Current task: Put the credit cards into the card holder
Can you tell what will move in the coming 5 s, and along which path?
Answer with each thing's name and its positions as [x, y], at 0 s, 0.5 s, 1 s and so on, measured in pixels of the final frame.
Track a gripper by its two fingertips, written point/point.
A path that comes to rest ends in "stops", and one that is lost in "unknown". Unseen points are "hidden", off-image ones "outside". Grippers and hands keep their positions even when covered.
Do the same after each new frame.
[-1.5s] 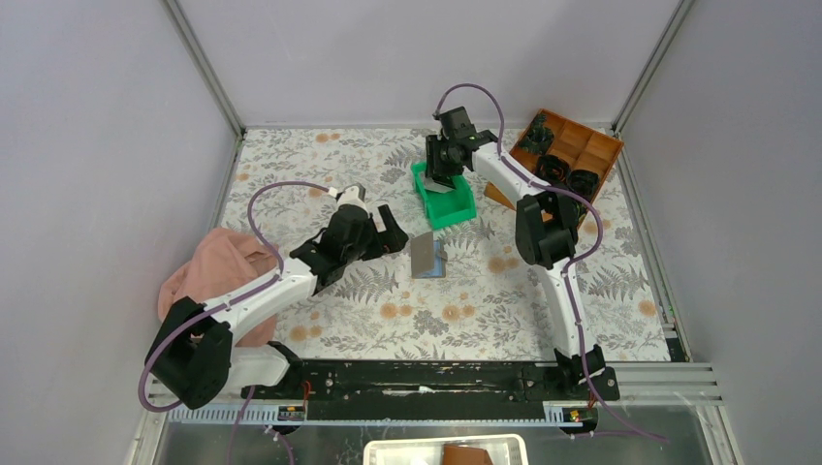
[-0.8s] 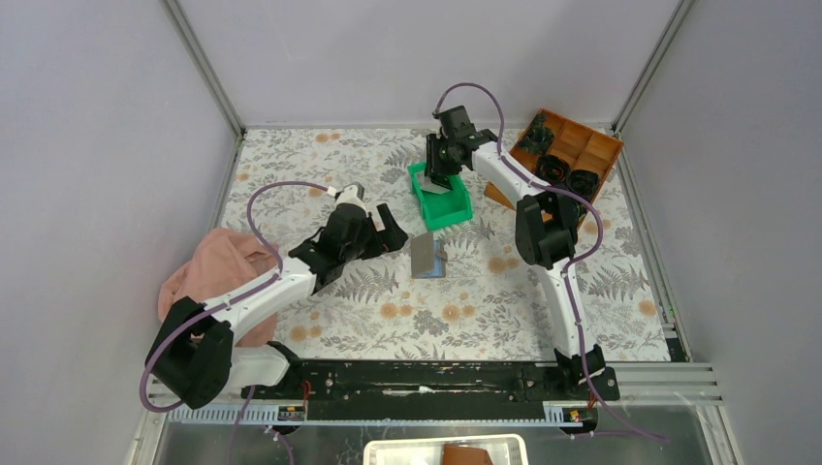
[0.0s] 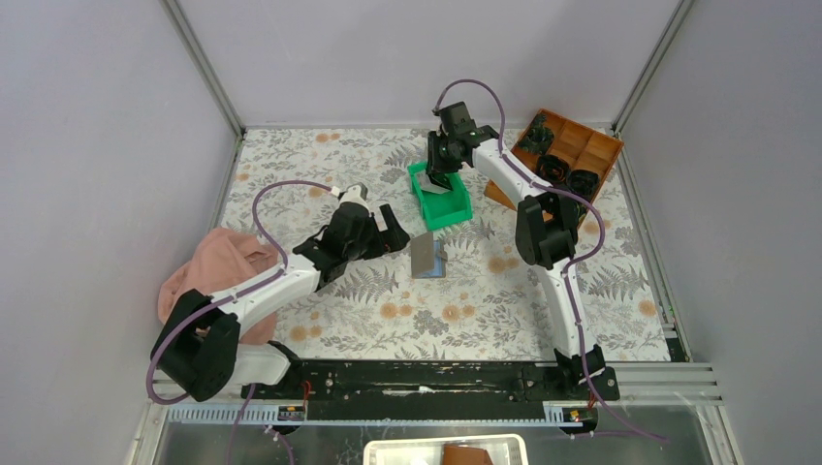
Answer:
black credit card: [441, 179] [441, 179] [441, 179] [441, 179] [443, 164] [428, 208] [413, 228] [411, 227] [408, 218] [405, 208] [408, 206]
robot's left gripper: [377, 243]/[407, 235] [378, 242]/[407, 234] [381, 241]/[410, 232] [378, 233]/[407, 224] [379, 209]/[404, 204] [396, 207]/[412, 209] [407, 216]/[416, 220] [412, 220]/[412, 220] [408, 210]/[408, 210] [400, 196]/[400, 196] [404, 198]/[404, 198]
robot's right gripper: [428, 172]/[435, 171] [440, 168]/[446, 167] [448, 169]/[451, 168] [448, 169]/[448, 169] [448, 161]/[448, 161] [435, 224]/[435, 224] [423, 220]/[423, 220] [422, 220]/[422, 220] [420, 214]/[427, 217] [421, 213]/[427, 216] [415, 211]/[421, 215]

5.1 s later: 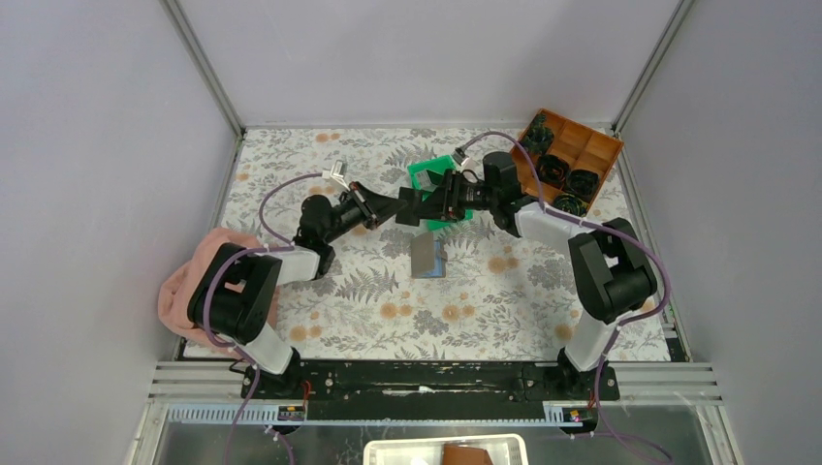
black credit card: [410, 207] [412, 214] [427, 233] [438, 253] [442, 255] [446, 257] [444, 272] [446, 277] [439, 270] [444, 257] [440, 252]
robot's left gripper: [405, 198]/[405, 198] [403, 205]/[406, 200] [397, 228]/[404, 223] [411, 252]/[419, 250] [412, 263]/[421, 262] stops
robot's right gripper: [414, 211]/[418, 214] [413, 212]/[413, 212] [430, 232]/[430, 232] [441, 253]/[441, 253] [442, 253]/[442, 253] [451, 254]/[451, 254] [446, 271]/[446, 271] [447, 277]/[447, 277] [439, 268]/[439, 268] [446, 255]/[446, 255] [442, 248]/[442, 248]

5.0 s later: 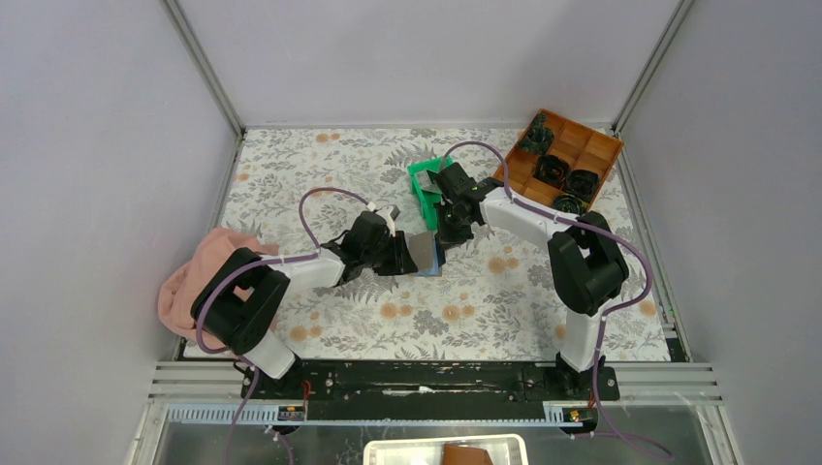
robot's left gripper: [408, 268]/[417, 268] [408, 268]/[417, 268] [408, 269]/[417, 269] [407, 271]/[416, 271] [407, 273]/[416, 272] [402, 270]/[411, 269] [394, 270]/[404, 269] [385, 259]/[396, 257] stops

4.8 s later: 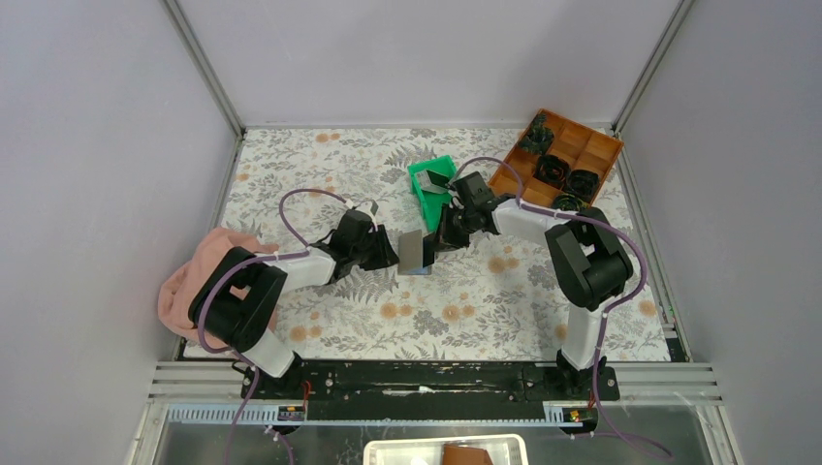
black credit card: [429, 249] [427, 249] [425, 247] [423, 247] [418, 246] [414, 245] [407, 248] [405, 247] [408, 250] [418, 249] [418, 248]
robot's right gripper: [430, 250]/[430, 250] [425, 254]/[425, 254] [421, 248]/[421, 248] [420, 247]/[420, 247] [420, 249]/[420, 249] [414, 245]/[414, 245] [406, 249]/[406, 249] [403, 247]/[403, 247] [407, 251]/[407, 251] [414, 254]/[414, 254] [420, 253]/[420, 253]

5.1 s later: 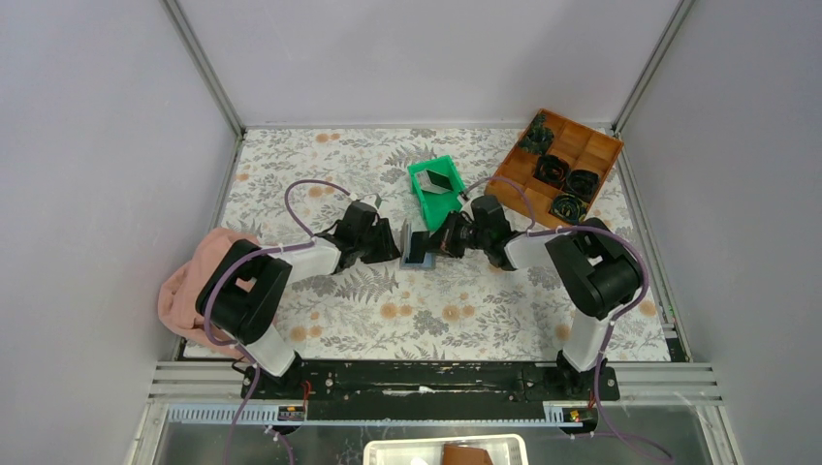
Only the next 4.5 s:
black credit card: [417, 248] [412, 239] [417, 243] [436, 244] [441, 245] [439, 244] [433, 241] [436, 246] stops
robot's right gripper: [420, 246]/[420, 246] [416, 238]/[416, 238] [421, 242]/[421, 242] [440, 243]/[440, 243] [447, 247]/[447, 247] [439, 244]/[439, 244] [434, 242]/[434, 242] [438, 245]/[438, 245] stops

